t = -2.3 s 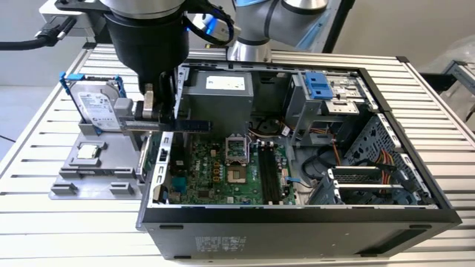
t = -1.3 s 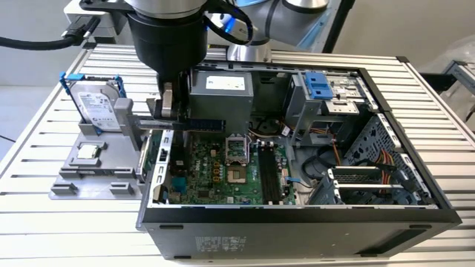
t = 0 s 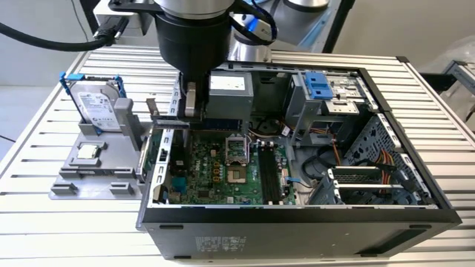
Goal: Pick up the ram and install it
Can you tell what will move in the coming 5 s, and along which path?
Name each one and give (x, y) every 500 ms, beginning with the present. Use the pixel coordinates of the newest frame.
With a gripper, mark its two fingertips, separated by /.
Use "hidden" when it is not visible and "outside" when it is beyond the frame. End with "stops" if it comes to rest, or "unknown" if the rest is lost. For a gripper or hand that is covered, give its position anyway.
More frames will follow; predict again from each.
RAM stick: (197, 125) (206, 124) (215, 124) (225, 124) (234, 124) (243, 124) (249, 124) (256, 124) (261, 124) (266, 123) (272, 123)
gripper: (199, 125)/(199, 125) (208, 125)/(208, 125) (216, 125)/(216, 125) (224, 125)/(224, 125) (235, 125)/(235, 125) (243, 125)/(243, 125) (250, 125)/(250, 125) (256, 125)/(256, 125) (262, 125)/(262, 125) (267, 125)/(267, 125) (273, 125)/(273, 125)

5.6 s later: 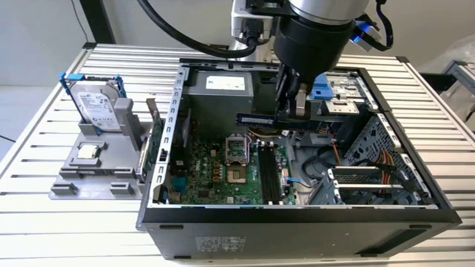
RAM stick: (278, 122) (282, 122) (286, 122) (290, 122) (294, 122) (299, 122) (305, 122) (311, 123) (316, 123) stops
gripper: (278, 124)/(278, 124) (282, 124)/(282, 124) (286, 124)/(286, 124) (290, 123)/(290, 123) (295, 123)/(295, 123) (299, 123)/(299, 123) (305, 124)/(305, 124) (311, 124)/(311, 124) (315, 124)/(315, 124) stops

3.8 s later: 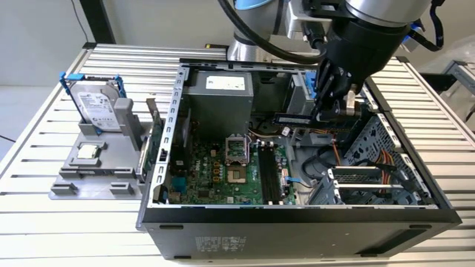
RAM stick: (315, 123) (316, 123) (316, 123) (316, 122) (316, 119) (315, 115) stops
gripper: (314, 124)/(314, 124) (315, 124)/(315, 124) (315, 124)/(315, 124) (315, 123)/(315, 123) (314, 119)/(314, 119) (312, 116)/(312, 116) stops

